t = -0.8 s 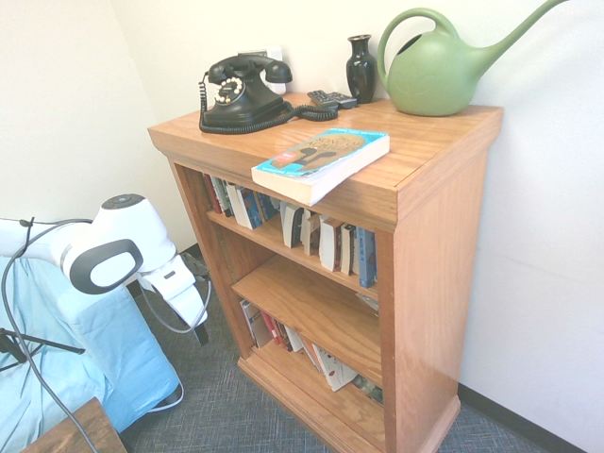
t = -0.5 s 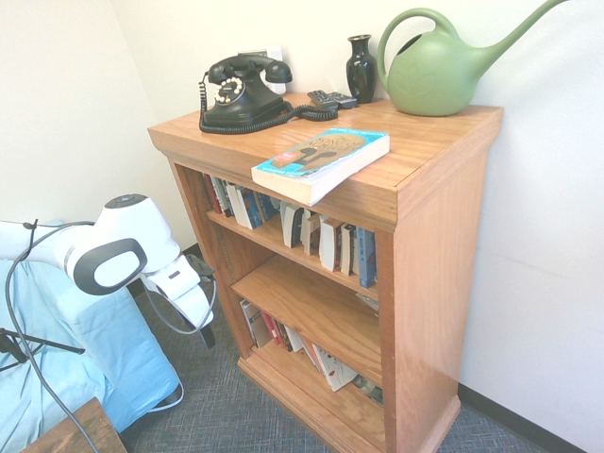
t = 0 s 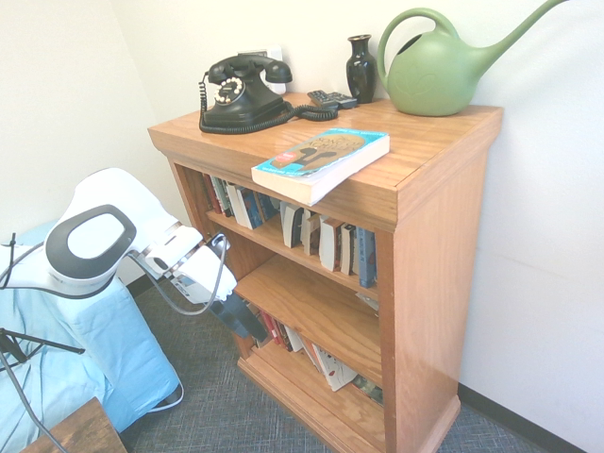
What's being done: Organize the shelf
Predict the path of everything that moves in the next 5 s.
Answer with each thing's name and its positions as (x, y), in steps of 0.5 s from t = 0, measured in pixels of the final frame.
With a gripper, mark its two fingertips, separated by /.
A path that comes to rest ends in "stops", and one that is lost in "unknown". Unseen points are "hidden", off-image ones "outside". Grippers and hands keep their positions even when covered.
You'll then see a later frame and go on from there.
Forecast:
blue and gold paperback book: (321, 163) (321, 163) (321, 163) (321, 163) (321, 163) (321, 163) (320, 162) (315, 156) (311, 150) (239, 189) (193, 235)
gripper: (262, 334)/(246, 331) (242, 240)/(243, 272) (248, 182)/(254, 227) (278, 163)/(282, 207) (298, 153)/(300, 197) (303, 154)/(305, 197) (302, 156)/(303, 183) (305, 168)/(306, 177) (292, 156)/(293, 163) (212, 206)/(214, 210) (168, 257)/(167, 258)

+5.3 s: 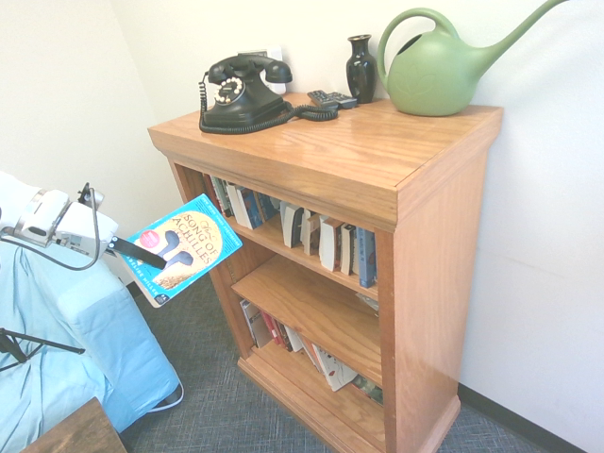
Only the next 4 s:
blue and gold paperback book: (179, 250) (187, 253) (207, 242) (223, 236) (237, 229) (246, 221) (250, 218) stops
gripper: (161, 263)/(160, 264) (167, 265)/(164, 265) (192, 254)/(188, 254) (214, 244)/(210, 244) (227, 240)/(224, 240) (238, 225)/(234, 225) (238, 218)/(234, 218) (242, 218)/(239, 218) (245, 219)/(241, 219)

